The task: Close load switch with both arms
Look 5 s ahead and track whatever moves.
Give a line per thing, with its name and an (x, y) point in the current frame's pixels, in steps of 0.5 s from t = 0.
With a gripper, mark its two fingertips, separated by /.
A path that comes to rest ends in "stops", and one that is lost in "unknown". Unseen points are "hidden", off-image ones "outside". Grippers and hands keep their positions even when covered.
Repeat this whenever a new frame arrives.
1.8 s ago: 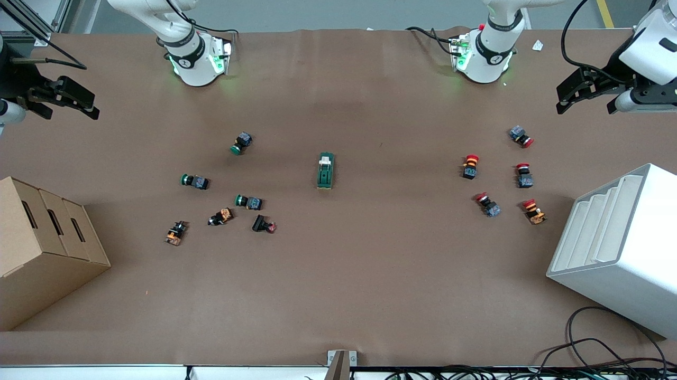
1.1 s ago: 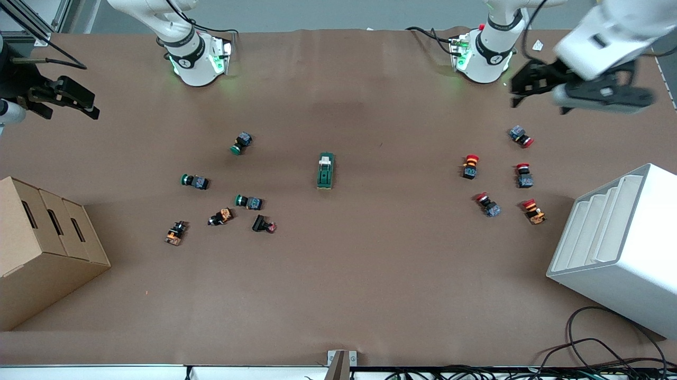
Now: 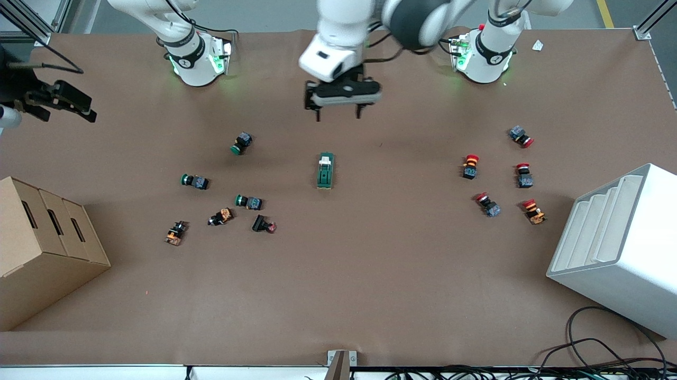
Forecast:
robot's left gripper: (318, 119)/(354, 116) (294, 120)/(324, 113) (296, 132)/(323, 130) (300, 138)/(327, 136) (306, 147)/(332, 146) (312, 155)/(337, 154) (312, 159)/(337, 158) stops
robot's right gripper: (51, 118)/(94, 119) (64, 143)/(104, 145) (83, 149)/(121, 155) (171, 160)/(202, 174) (236, 165)/(262, 183) (278, 165)/(300, 183) (308, 160)/(327, 178) (319, 156)/(337, 172) (322, 154)/(340, 170) (323, 159)/(341, 175) (322, 160)/(340, 177)

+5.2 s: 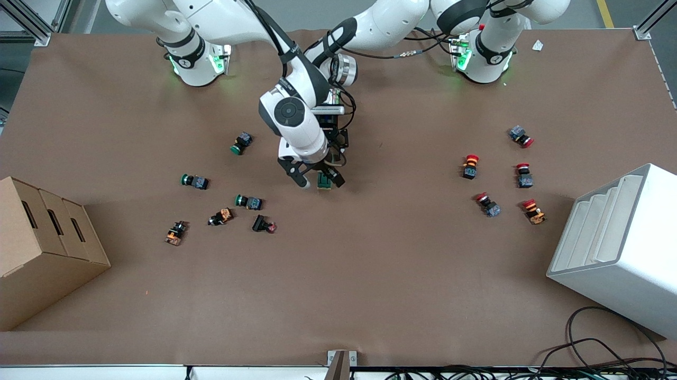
robot's left gripper: (314, 160)/(339, 161) (314, 161)/(339, 161) (314, 161)/(339, 161) (313, 162)/(338, 162) (311, 163)/(337, 163) (309, 163)/(335, 164) (308, 162)/(334, 162) (309, 159)/(334, 159) (307, 160)/(333, 160) (301, 160)/(328, 158) (289, 160)/(319, 155)
robot's right gripper: (322, 166)/(339, 184) (324, 174)/(341, 192) (325, 178)/(342, 197) (322, 178)/(338, 198) (323, 179)/(338, 200) (324, 179)/(337, 202) (325, 186)/(337, 211) (312, 187)/(330, 207) (254, 197)/(283, 210) (139, 201)/(174, 207) (75, 200)/(113, 200)

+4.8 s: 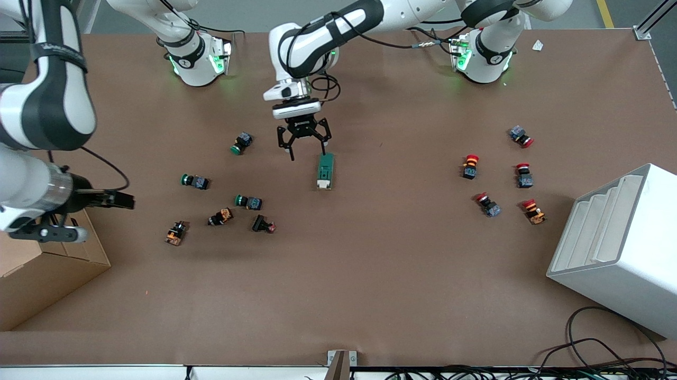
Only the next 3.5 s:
robot's left gripper: (295, 161)/(323, 156) (295, 167)/(326, 161) (336, 173)/(374, 167) (386, 176)/(428, 171) (463, 165)/(510, 168) (544, 148)/(593, 155) (576, 131)/(624, 135) (576, 114)/(624, 116)
robot's right gripper: (95, 203)/(132, 205) (72, 195)/(111, 194) (69, 181)/(109, 180) (62, 173)/(102, 173) (47, 165)/(90, 164) (52, 161)/(94, 160) (50, 158)/(93, 157) (46, 152)/(89, 152)

